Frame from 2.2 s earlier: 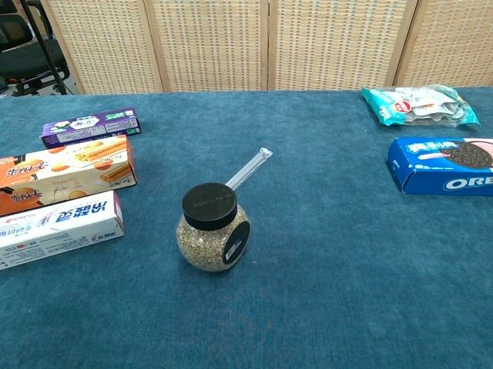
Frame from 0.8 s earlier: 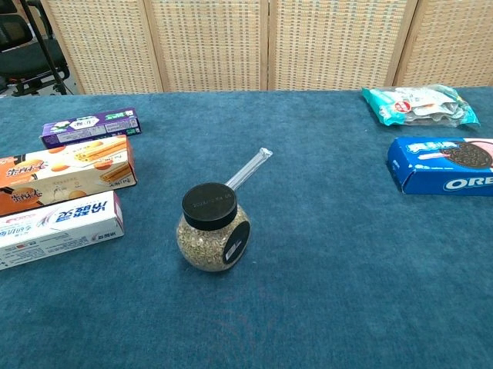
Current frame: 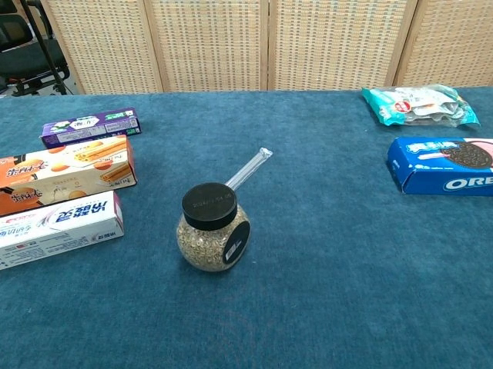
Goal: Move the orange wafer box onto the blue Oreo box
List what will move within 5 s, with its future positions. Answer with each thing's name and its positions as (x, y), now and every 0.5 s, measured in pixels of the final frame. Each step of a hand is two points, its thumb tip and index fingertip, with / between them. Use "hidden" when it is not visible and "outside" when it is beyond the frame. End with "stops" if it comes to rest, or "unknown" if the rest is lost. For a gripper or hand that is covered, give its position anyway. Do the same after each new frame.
orange wafer box: (64, 175) (64, 175) (64, 175) (64, 175) (64, 175) (65, 171) (75, 156) (102, 132) (171, 109) (247, 126) (289, 136)
left hand: outside (1, 182)/(49, 128) (0, 191)/(42, 138) (0, 186)/(43, 132) (17, 193)/(58, 141) (34, 192)/(64, 142) (50, 175)/(67, 129) (78, 152)/(90, 106) (145, 132)/(155, 85) (220, 148)/(228, 102) (262, 157)/(269, 111)

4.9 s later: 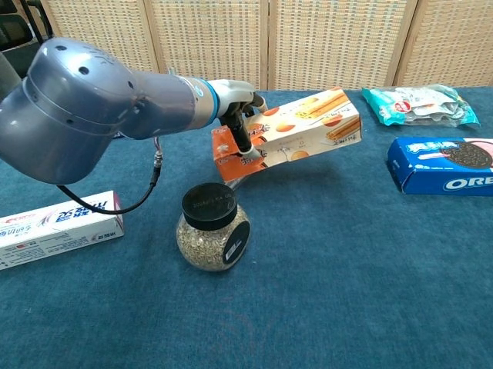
orange wafer box: (286, 135) (304, 147) (303, 158) (302, 158) (302, 158) (302, 158) (302, 158) (302, 158) (302, 158) (302, 158) (298, 160)
plastic-wrapped straw: (226, 185) (224, 184) (216, 178) stops
left hand: (259, 156)/(266, 110) (277, 167)/(285, 121) (272, 175)/(287, 126) (243, 167)/(263, 105) (144, 122)/(179, 50) outside outside outside outside outside outside
right hand: outside outside outside outside outside outside outside (450, 176)/(395, 88) (378, 183)/(342, 119) (344, 181)/(318, 129) (330, 190)/(305, 134)

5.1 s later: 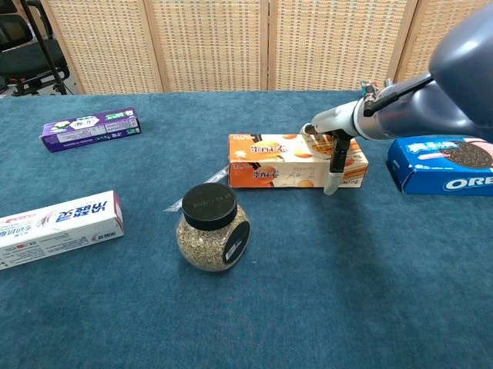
orange wafer box: (297, 161) (299, 161) (311, 156) (331, 132) (381, 119) (445, 119) (476, 131) (485, 142) stops
right hand: (327, 192)/(302, 135) (324, 174)/(311, 134) (336, 168)/(323, 128) (356, 142)/(340, 102) (412, 127)/(394, 88) (478, 127)/(463, 88) (491, 131)/(491, 92) outside outside outside outside

